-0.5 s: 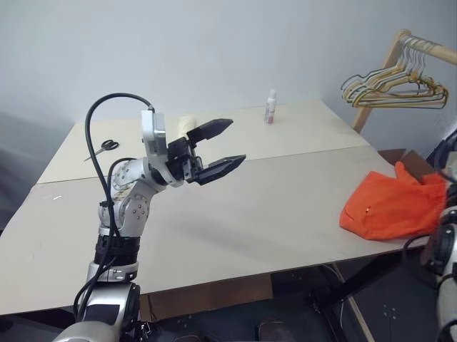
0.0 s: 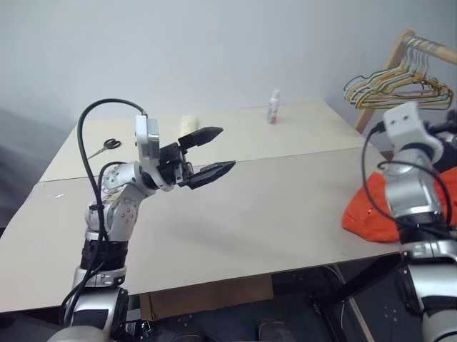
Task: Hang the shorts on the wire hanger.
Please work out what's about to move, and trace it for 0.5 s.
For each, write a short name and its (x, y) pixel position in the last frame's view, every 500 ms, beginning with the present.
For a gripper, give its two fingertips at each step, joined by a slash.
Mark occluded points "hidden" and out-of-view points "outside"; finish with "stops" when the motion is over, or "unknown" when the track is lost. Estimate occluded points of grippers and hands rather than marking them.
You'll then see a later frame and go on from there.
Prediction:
left gripper: (224, 129)/(236, 162) (187, 162)/(204, 187)
right gripper: (453, 114)/(456, 139) (330, 157)/(306, 182)

